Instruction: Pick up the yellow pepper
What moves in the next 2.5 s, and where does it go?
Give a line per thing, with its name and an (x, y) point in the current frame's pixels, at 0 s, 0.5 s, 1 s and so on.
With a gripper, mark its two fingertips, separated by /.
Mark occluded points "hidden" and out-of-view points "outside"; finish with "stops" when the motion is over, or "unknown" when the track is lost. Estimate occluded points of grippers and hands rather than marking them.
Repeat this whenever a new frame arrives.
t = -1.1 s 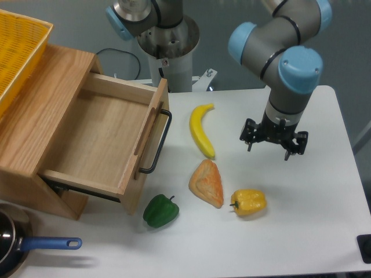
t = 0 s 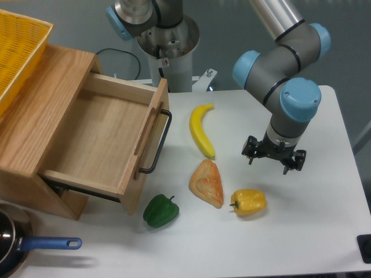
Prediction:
gripper: (281, 172)/(250, 163) (273, 185)/(248, 166) (268, 198)/(249, 173) (264, 212)/(245, 186) (256, 214)/(238, 188) (248, 209)/(240, 196)

